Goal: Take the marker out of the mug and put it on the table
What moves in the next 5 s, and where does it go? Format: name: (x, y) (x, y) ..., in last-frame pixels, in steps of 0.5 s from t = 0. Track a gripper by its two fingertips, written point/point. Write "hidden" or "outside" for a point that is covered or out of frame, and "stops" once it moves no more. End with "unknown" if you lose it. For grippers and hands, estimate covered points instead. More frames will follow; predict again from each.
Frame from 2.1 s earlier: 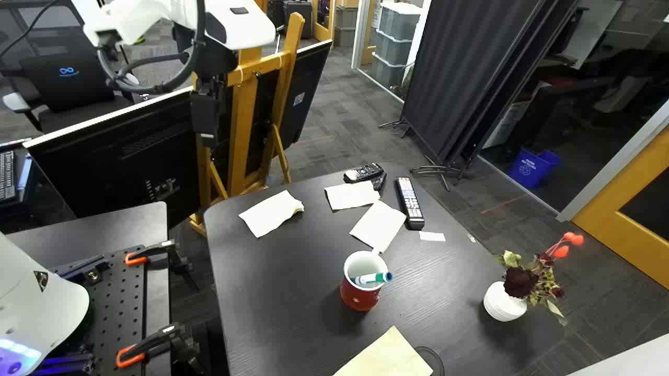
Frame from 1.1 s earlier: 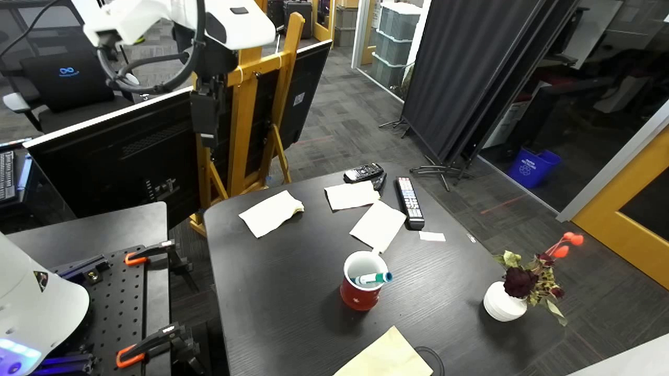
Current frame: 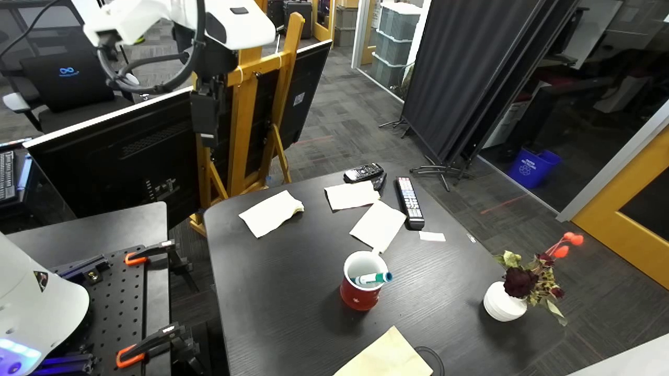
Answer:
gripper: (213, 144)/(219, 112) (227, 138)/(232, 107) (255, 148)/(261, 117) (282, 183)/(295, 149) (318, 211)/(332, 175) (337, 224)/(346, 188) (338, 227)/(347, 190) (360, 247)/(368, 210) (373, 266)/(383, 230) (372, 276)/(385, 242) (369, 287)/(384, 254)

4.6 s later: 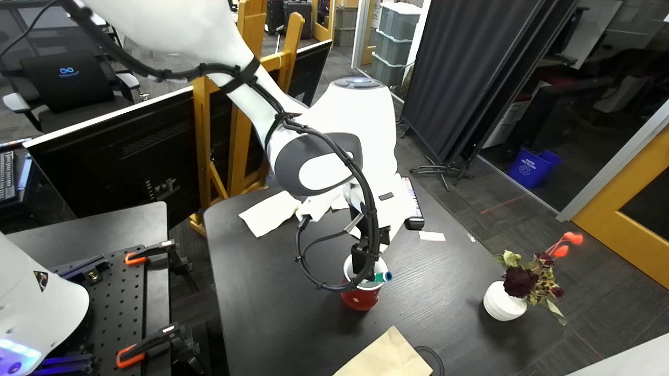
white marker with teal cap: (370, 279) (370, 279) (370, 279) (369, 280) (368, 282) (377, 273) (382, 250) (359, 224) (315, 202) (300, 210) (301, 225)
gripper: (372, 277)/(385, 244) (369, 289)/(384, 256) (366, 295)/(383, 262) (372, 291)/(383, 270) (377, 282)/(380, 275) (387, 274)/(391, 267) (399, 249)/(403, 241) (369, 216)/(373, 209) (328, 197)/(331, 191) (316, 204)/(316, 198) (320, 220)/(319, 214)

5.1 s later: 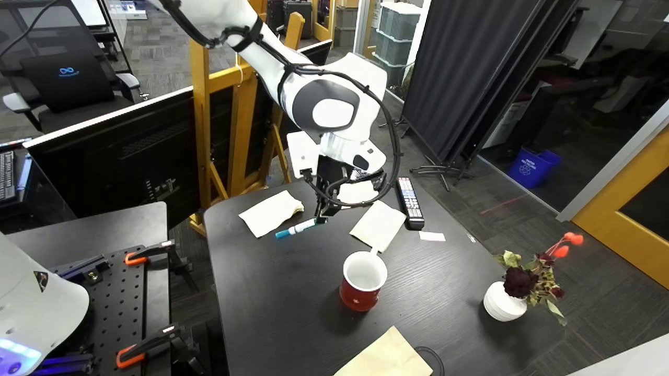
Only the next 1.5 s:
white marker with teal cap: (301, 227) (304, 238) (306, 243) (307, 245)
gripper: (321, 222)/(319, 216) (325, 233)/(322, 227) (330, 238)/(324, 226) (337, 240)/(325, 217)

